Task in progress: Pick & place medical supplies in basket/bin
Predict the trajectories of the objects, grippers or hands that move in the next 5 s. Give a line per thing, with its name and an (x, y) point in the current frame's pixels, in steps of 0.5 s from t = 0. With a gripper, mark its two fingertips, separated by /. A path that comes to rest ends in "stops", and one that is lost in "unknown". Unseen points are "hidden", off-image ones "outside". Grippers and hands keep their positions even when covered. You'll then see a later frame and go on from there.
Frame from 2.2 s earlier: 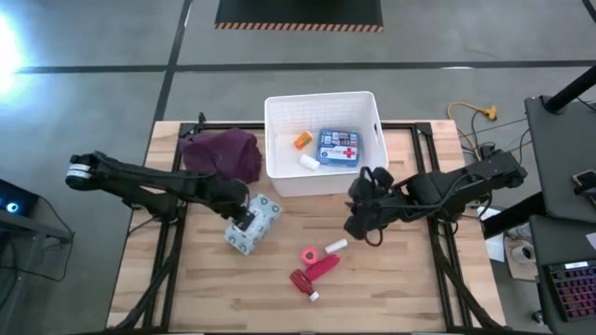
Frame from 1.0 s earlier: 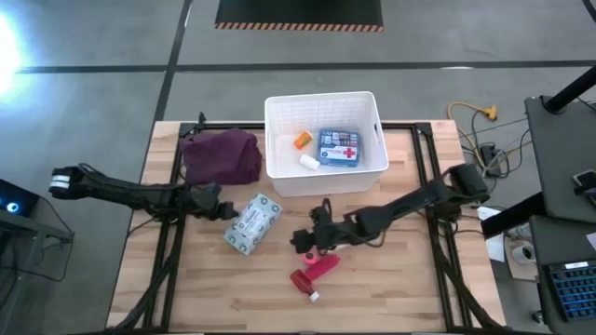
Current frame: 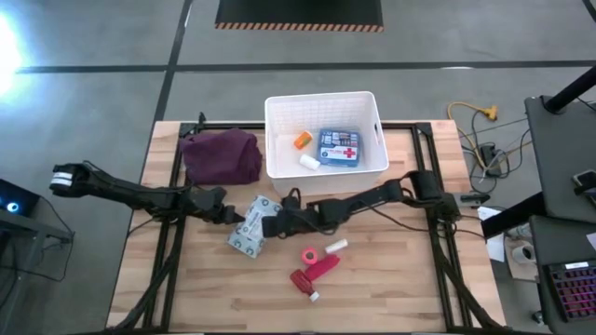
patterned grey-white packet: (254, 226) (258, 230) (262, 234) (262, 234) (263, 234) (264, 234) (262, 235) (260, 235) (256, 219) (255, 174) (281, 155)
robot's left gripper: (239, 220)/(244, 221) (247, 218)/(250, 218) (256, 222)/(257, 221) (260, 227)/(263, 227) (251, 226)/(256, 230) (250, 232)/(259, 241) (256, 230)/(266, 244) (248, 235)/(259, 245) (247, 235)/(251, 240) (246, 175)/(251, 179) (279, 131)/(287, 138)
robot's right gripper: (266, 229)/(274, 228) (267, 232)/(276, 231) (275, 235)/(284, 233) (279, 234)/(287, 231) (277, 231)/(286, 227) (276, 229)/(284, 226) (274, 224)/(280, 220) (274, 224)/(281, 219) (300, 216)/(306, 211) (360, 182)/(367, 181) (361, 186)/(368, 185)

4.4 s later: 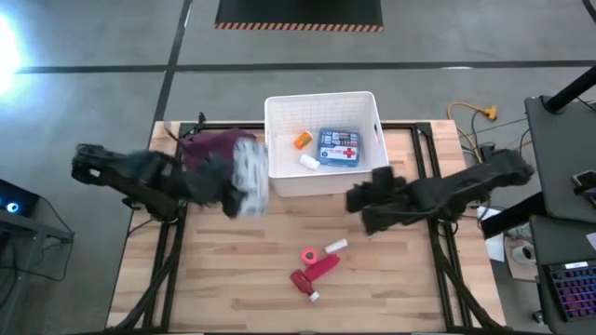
patterned grey-white packet: (250, 178) (276, 159) (292, 149) stops
white gauze roll: (336, 246) (336, 246) (336, 246) (336, 246) (336, 246) hidden hidden (311, 177) (327, 139) (326, 145) (321, 164)
robot's left gripper: (243, 190)/(248, 194) (283, 127)/(289, 132) (271, 134)/(280, 145) (250, 187)/(257, 195) (251, 201)/(257, 207) (251, 199)/(256, 206) (250, 199)/(256, 206) (249, 199)/(255, 207) (250, 203)/(255, 211) (267, 217)/(270, 230) (286, 231)/(288, 244)
robot's right gripper: (354, 186)/(361, 184) (362, 183)/(369, 182) (354, 223)/(359, 213) (353, 258)/(348, 247) (345, 258)/(340, 245) (332, 247)/(326, 233) (337, 244)/(334, 238) (312, 209)/(312, 207) (333, 133)/(340, 125) (337, 166)/(346, 145) (369, 195)/(383, 177)

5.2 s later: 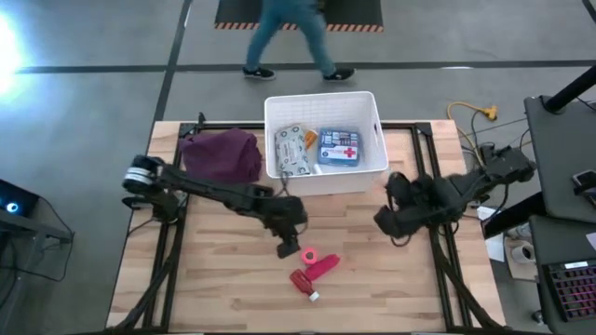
pink tape roll: (309, 255) (309, 255) (309, 255) (309, 212) (308, 170) (304, 128) (331, 170) hidden hidden hidden hidden
long dark pink bandage roll: (322, 267) (322, 267) (322, 267) (322, 267) (322, 267) (322, 267) (322, 267) (322, 267) (322, 267) (322, 266) (318, 247)
robot's left gripper: (295, 237)/(298, 250) (307, 239)/(310, 252) (306, 240)/(309, 251) (304, 245)/(306, 249) (312, 214)/(312, 215) (295, 119)/(299, 123) (288, 144)/(296, 158) (254, 202)/(263, 213) (246, 216)/(253, 225) stops
robot's right gripper: (382, 209)/(398, 194) (388, 218)/(405, 207) (389, 217)/(406, 205) (390, 216)/(406, 205) (387, 211)/(404, 200) (385, 205)/(402, 195) (362, 240)/(368, 219) (350, 283)/(341, 263) (331, 280)/(322, 260) (333, 276)/(323, 258) (327, 267)/(324, 260)

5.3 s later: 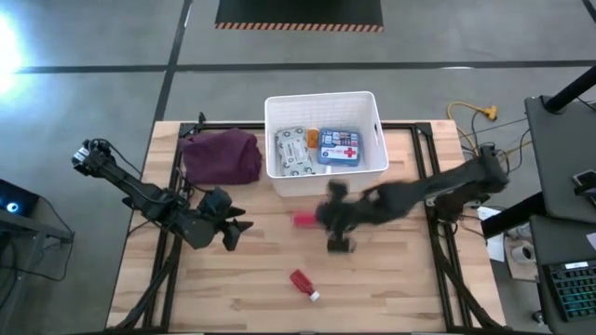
long dark pink bandage roll: (312, 219) (316, 203) (320, 186) (324, 170) stops
red bottle with white cap: (304, 284) (304, 284) (304, 284) (304, 284) (304, 284) (304, 284) (303, 285) (303, 283) (306, 228) (308, 146) (310, 142)
robot's left gripper: (246, 213)/(253, 223) (247, 212)/(253, 222) (257, 225)/(260, 239) (279, 262)/(271, 277) (301, 273)/(292, 285) (312, 271)/(301, 287) (306, 271)/(295, 287) (302, 274)/(295, 283) (308, 247)/(304, 256) (286, 128)/(291, 136) (289, 125)/(300, 141)
robot's right gripper: (317, 226)/(317, 222) (334, 139)/(341, 132) (335, 158)/(346, 140) (361, 235)/(371, 215) (378, 261)/(391, 241) (395, 268)/(406, 248) (397, 268)/(408, 247) (397, 266)/(408, 246) (390, 257)/(403, 238) (386, 245)/(399, 227) (384, 243)/(398, 226)

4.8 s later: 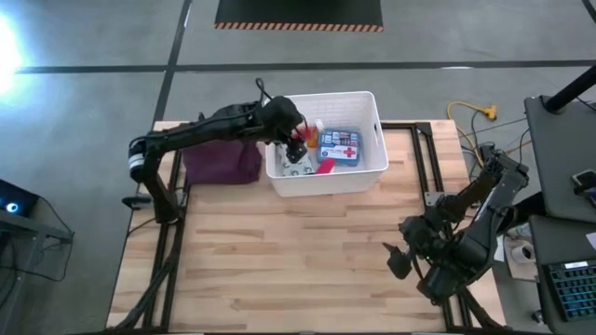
red bottle with white cap: (306, 131) (314, 158) (316, 163) stops
robot's left gripper: (293, 128)/(302, 140) (274, 136)/(283, 155) (279, 185)/(278, 205) (247, 188)/(234, 203) (242, 186)/(230, 206) (224, 193)/(210, 213) (233, 189)/(225, 208) (238, 193)/(234, 211) (242, 198)/(239, 216) (244, 202)/(242, 219) (245, 204)/(244, 220)
robot's right gripper: (384, 243)/(398, 226) (380, 240)/(393, 223) (353, 229)/(360, 212) (379, 216)/(376, 199) (383, 219)/(372, 203) (394, 210)/(384, 193) (395, 211)/(385, 193) (388, 211)/(383, 190) (384, 214)/(379, 193) (384, 214)/(379, 193) (384, 204)/(382, 184)

